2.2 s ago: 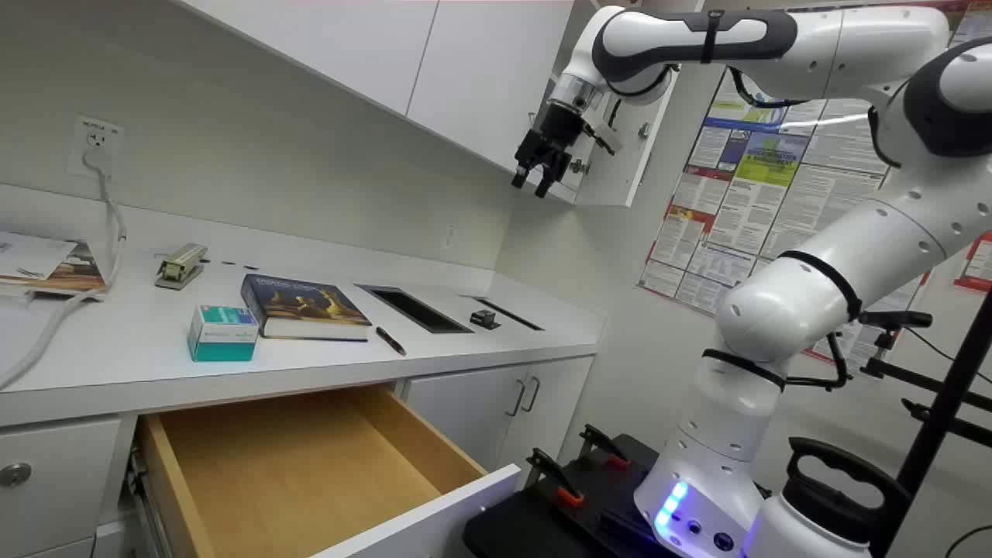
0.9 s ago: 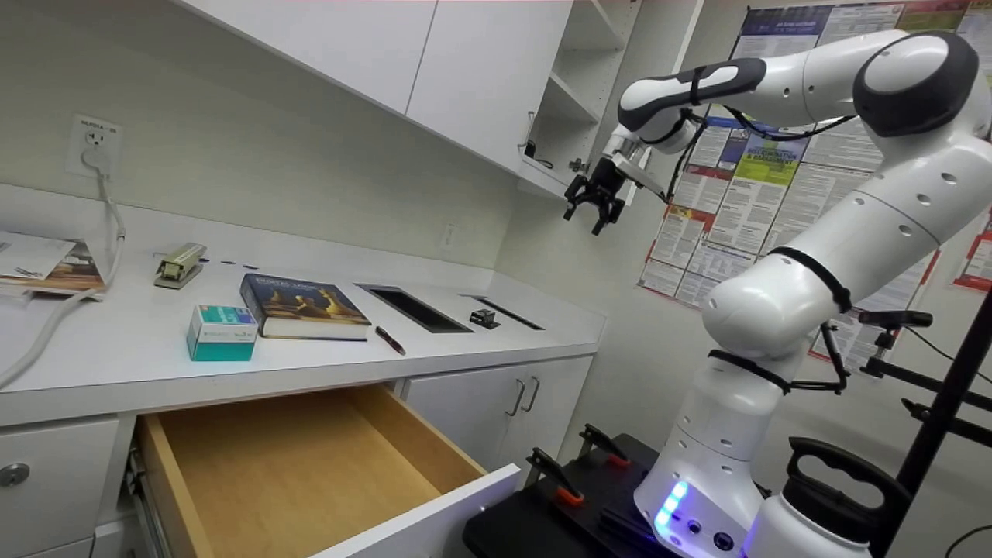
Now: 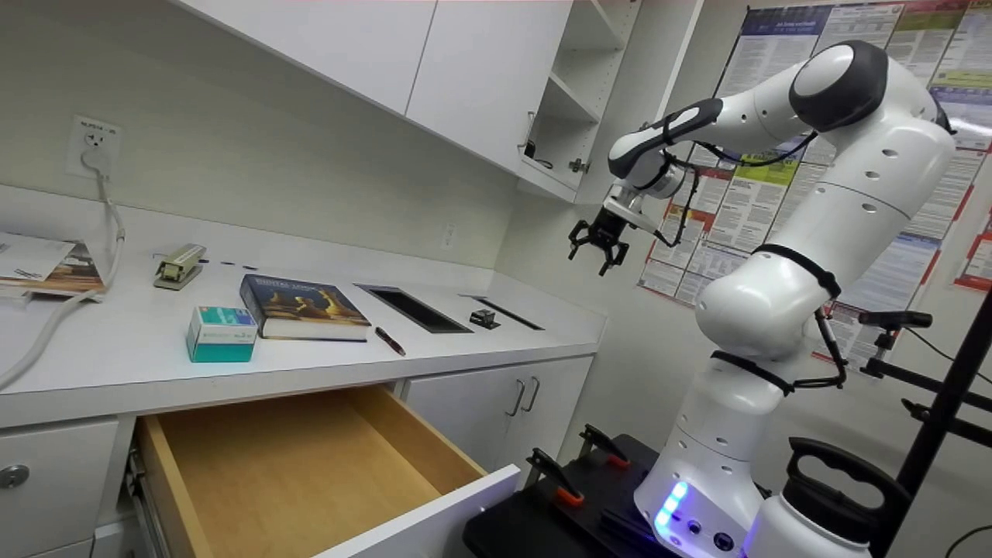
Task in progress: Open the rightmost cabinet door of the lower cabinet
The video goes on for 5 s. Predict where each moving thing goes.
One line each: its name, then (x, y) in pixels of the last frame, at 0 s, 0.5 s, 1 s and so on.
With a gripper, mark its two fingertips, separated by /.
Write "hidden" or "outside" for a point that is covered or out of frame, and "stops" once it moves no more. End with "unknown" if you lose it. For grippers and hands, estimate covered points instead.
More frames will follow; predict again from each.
gripper: (598, 274)/(571, 259) (607, 291)/(581, 272) (604, 323)/(585, 302) (582, 345)/(575, 325) (578, 349)/(573, 329) (583, 365)/(579, 348) (583, 388)/(584, 376) (561, 402)/(564, 391) (558, 399)/(560, 389) (545, 392)/(549, 381) (538, 392)/(543, 383)

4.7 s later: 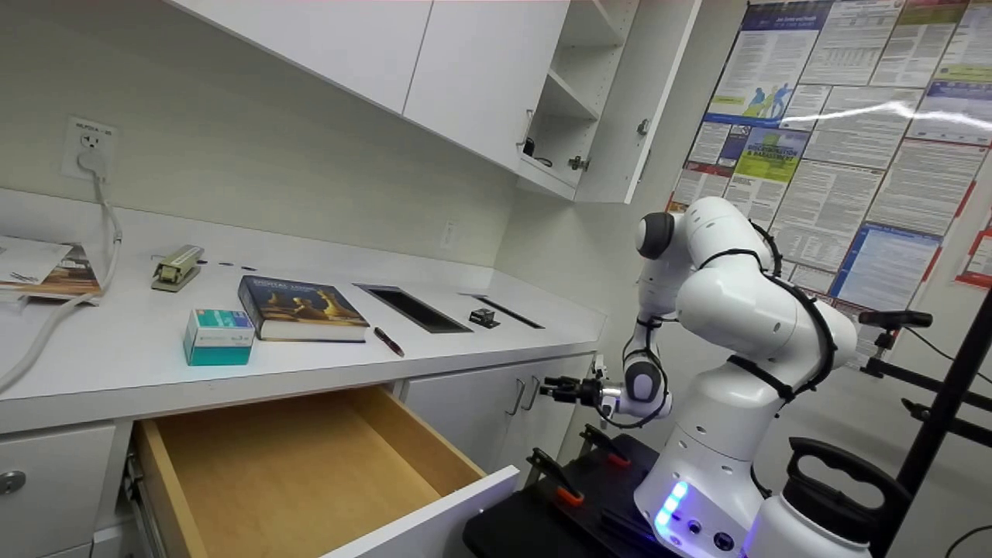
white cabinet door with metal handle: (541, 420) (541, 420) (542, 421) (543, 421) (550, 425) (574, 434) (597, 439) (614, 439) stops
gripper: (540, 391)/(545, 382) (536, 390)/(540, 383) (534, 389)/(535, 387) (535, 390)/(535, 389) (553, 399)/(553, 397) (597, 418)/(596, 416) (639, 430)/(638, 429) (668, 434)/(667, 431) (672, 434)/(666, 421) (695, 424)/(683, 405) (725, 421)/(703, 403)

